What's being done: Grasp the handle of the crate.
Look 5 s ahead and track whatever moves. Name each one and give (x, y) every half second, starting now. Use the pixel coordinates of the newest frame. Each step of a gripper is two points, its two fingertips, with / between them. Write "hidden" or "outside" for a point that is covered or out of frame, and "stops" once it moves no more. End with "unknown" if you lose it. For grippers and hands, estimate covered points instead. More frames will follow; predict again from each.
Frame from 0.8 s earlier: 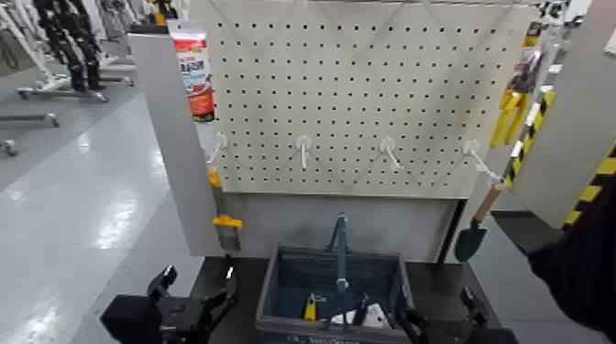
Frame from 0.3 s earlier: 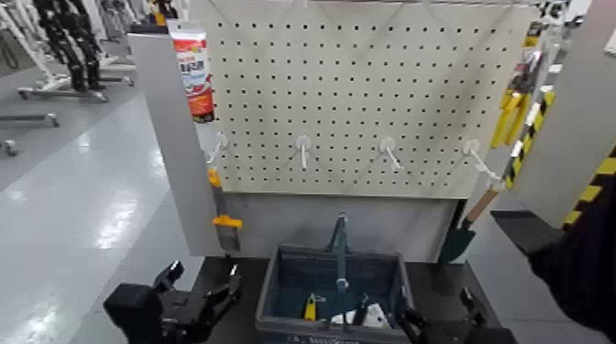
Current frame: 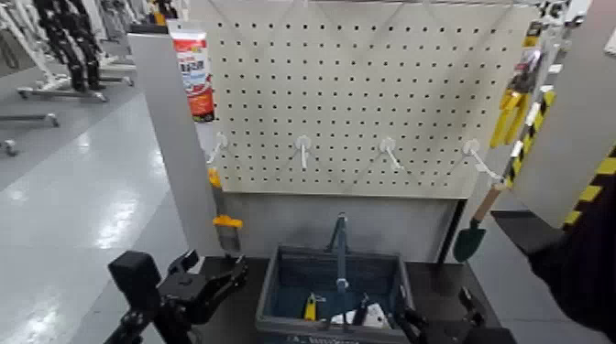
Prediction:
gray-blue crate with handle: (335, 294) (335, 294) (335, 294) (335, 294) (335, 294) (335, 294) (335, 294) (336, 291) (339, 290) (342, 294) (352, 300)
robot's left gripper: (197, 257)/(245, 262) (227, 249)/(262, 244) (272, 248)/(299, 236) (308, 253)/(324, 232) (329, 253)/(338, 225) (338, 253)/(340, 220) (345, 252)/(345, 221) (354, 242)/(354, 230) (355, 242)/(355, 240) (360, 243)/(360, 242) (371, 249)/(371, 248)
robot's right gripper: (401, 295)/(463, 294) (401, 295)/(462, 294) (400, 294)/(461, 294) (398, 293)/(459, 293) (394, 291)/(455, 291) (390, 288)/(450, 287) (385, 286)/(445, 285) (385, 286)/(444, 284) (386, 286)/(446, 284) (389, 287)/(449, 285) (392, 288)/(452, 288)

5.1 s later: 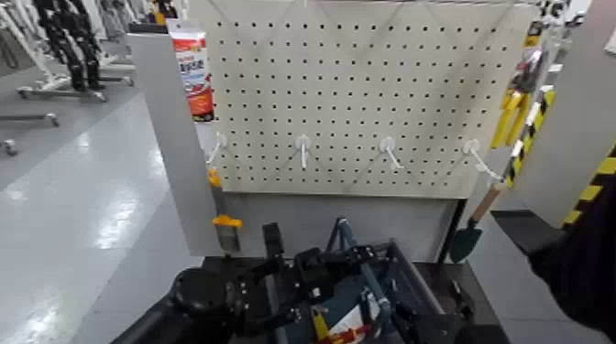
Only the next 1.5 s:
gray-blue crate with handle: (354, 302) (360, 315) (359, 318) (356, 319)
robot's left gripper: (373, 252)/(373, 251) (379, 275)/(378, 274) (381, 283)/(381, 282) (382, 287)/(382, 285)

